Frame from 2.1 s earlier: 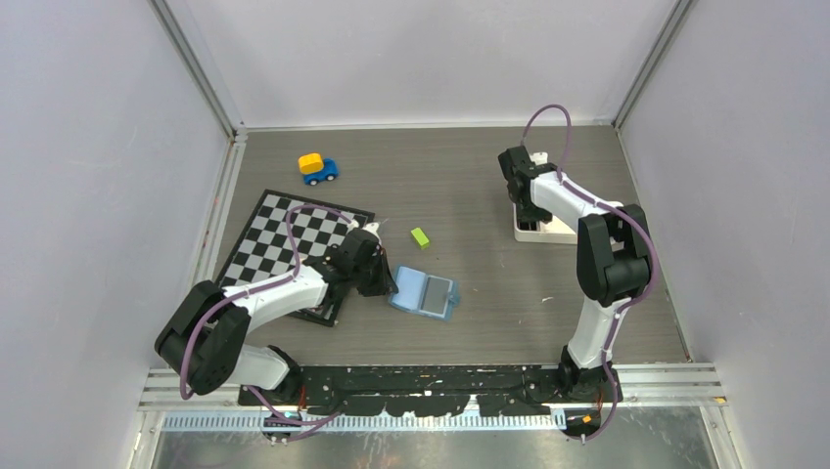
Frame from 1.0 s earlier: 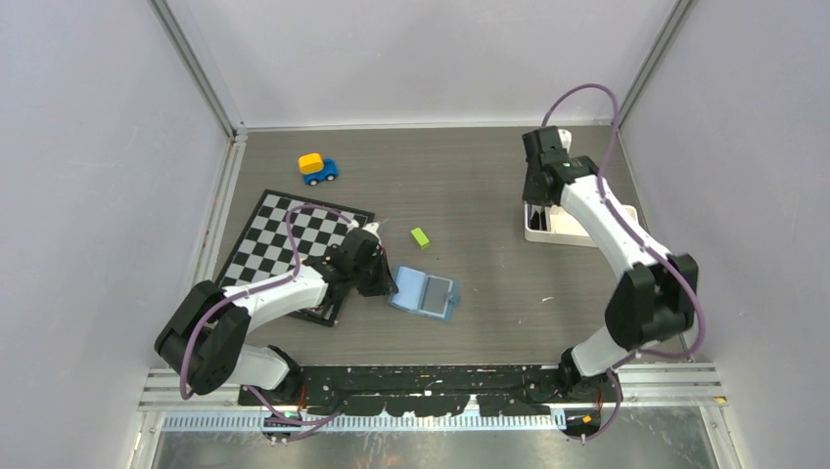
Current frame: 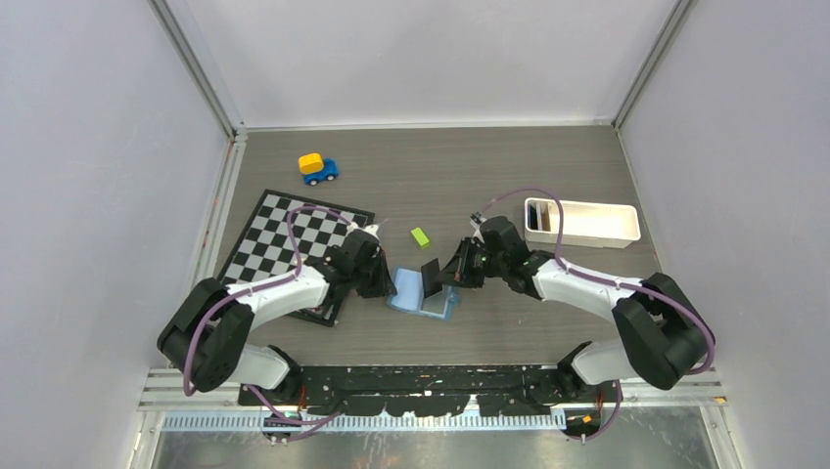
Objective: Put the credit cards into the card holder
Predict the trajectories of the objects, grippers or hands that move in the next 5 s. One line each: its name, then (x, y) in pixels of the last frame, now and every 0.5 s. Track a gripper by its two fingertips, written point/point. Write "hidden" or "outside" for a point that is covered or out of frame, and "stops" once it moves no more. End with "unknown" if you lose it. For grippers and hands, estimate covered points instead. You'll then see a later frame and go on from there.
black credit card: (432, 277) (431, 286) (429, 292) (427, 293) (426, 292) (425, 291) (421, 291) (420, 291) (412, 292) stops
robot's right gripper: (437, 280)/(437, 280) (437, 294)/(437, 294) (435, 293)/(435, 293) (432, 296)/(432, 296) (429, 294)/(429, 295) (425, 292)/(430, 296) (419, 293)/(429, 296) (416, 294)/(429, 297) (403, 294)/(422, 297) stops

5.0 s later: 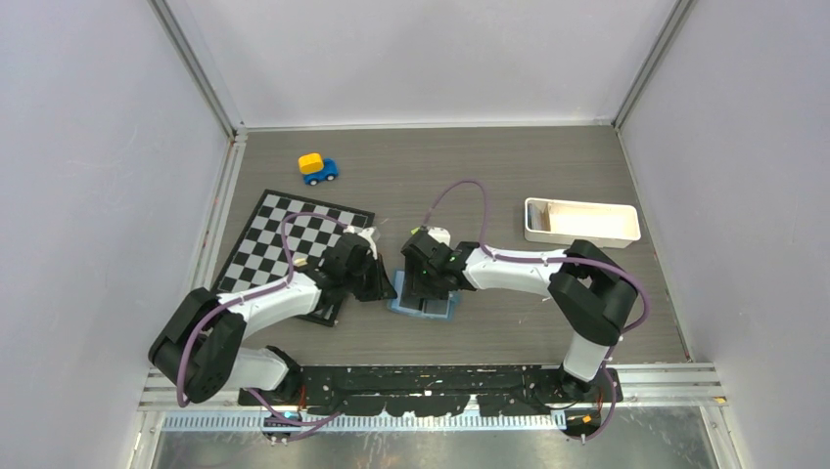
robot's right gripper: (405, 294)/(425, 296) (406, 297)/(421, 299) (426, 295)/(449, 295) (444, 301)/(464, 300) (448, 303)/(459, 303) (448, 303)/(458, 303) (448, 303)/(458, 303) (450, 302)/(461, 303) (464, 302)/(479, 304) (466, 308)/(479, 310) (467, 314)/(481, 316)

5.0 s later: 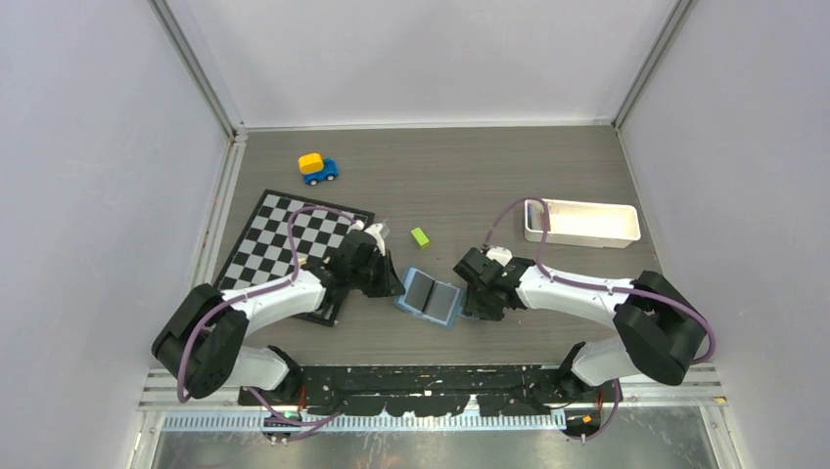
black credit card: (419, 291) (418, 289) (437, 291) (436, 294) (430, 294) stops
robot's right gripper: (467, 313)/(481, 316) (470, 315)/(471, 316) (462, 311)/(462, 311) (460, 307)/(473, 309) (505, 243)/(527, 248) (542, 222)/(562, 225) (547, 223)/(563, 225) (548, 224)/(565, 226) (553, 220)/(563, 221) (555, 219)/(557, 220) (552, 203)/(552, 203)

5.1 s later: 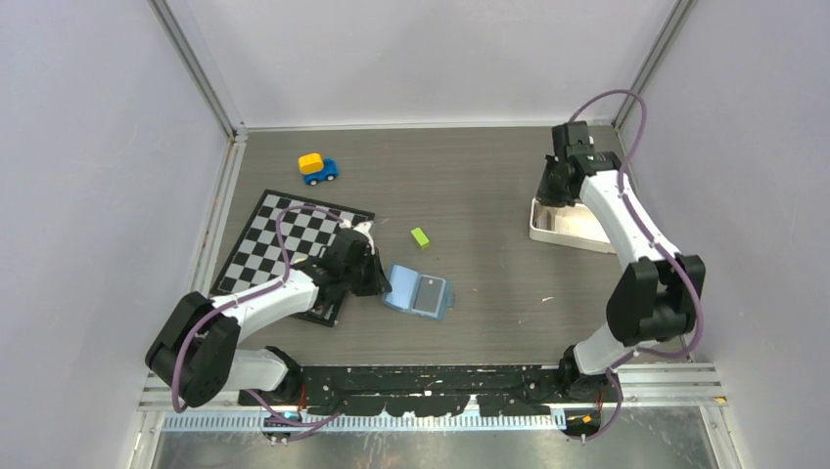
orange credit card: (550, 211) (465, 259) (428, 283) (422, 288) (419, 289) (418, 291) (418, 291) (415, 291) (411, 291) (405, 290) (401, 290)
robot's right gripper: (543, 203)/(543, 203) (459, 260)/(459, 260) (429, 284)/(429, 284) (427, 289)/(427, 289) (424, 291)/(424, 291) (418, 290)/(423, 293) (421, 290)/(429, 294) (418, 294)/(425, 297) (412, 295)/(420, 297) (404, 296)/(417, 298) (397, 297)/(411, 299)

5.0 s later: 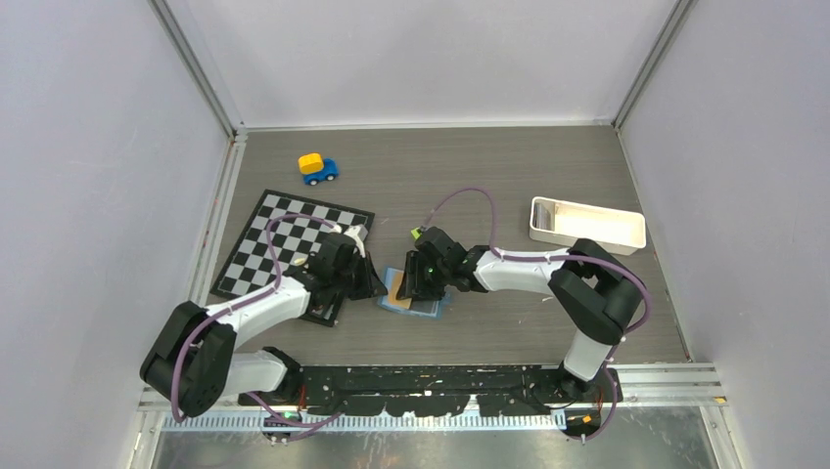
robot's left gripper: (385, 291)/(386, 291) (386, 290)/(388, 290) (386, 290)/(387, 290) (385, 291)/(387, 291) (385, 292)/(386, 291) (391, 289)/(392, 289) (398, 287)/(400, 287) (403, 287)/(404, 287) (405, 287)/(406, 287) (393, 284)/(394, 284) (383, 284)/(385, 283)
robot's right gripper: (398, 297)/(412, 299) (394, 298)/(410, 297) (409, 294)/(428, 290) (435, 296)/(454, 295) (443, 301)/(446, 301) (436, 299)/(437, 299) (433, 297)/(434, 297) (431, 297)/(432, 297) (429, 296)/(429, 296) (431, 297)/(437, 297) (482, 254)/(503, 255)

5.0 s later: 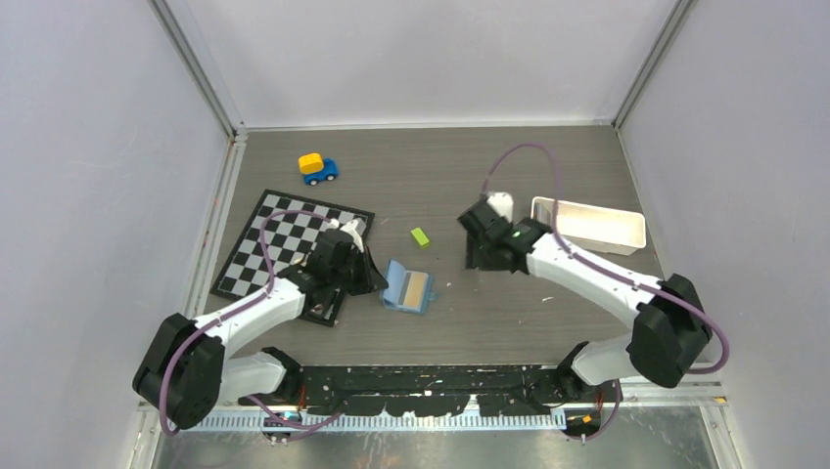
orange credit card: hidden hidden hidden hidden hidden (521, 215) (436, 277) (416, 288) (413, 291) stops
robot's right gripper: (473, 262)/(494, 263) (552, 216)/(569, 220) (553, 219)/(566, 221) (554, 221)/(557, 222) (562, 204)/(562, 204) (513, 197)/(513, 197) (435, 280)/(435, 280) (416, 287)/(416, 287) (413, 291)/(413, 291) stops

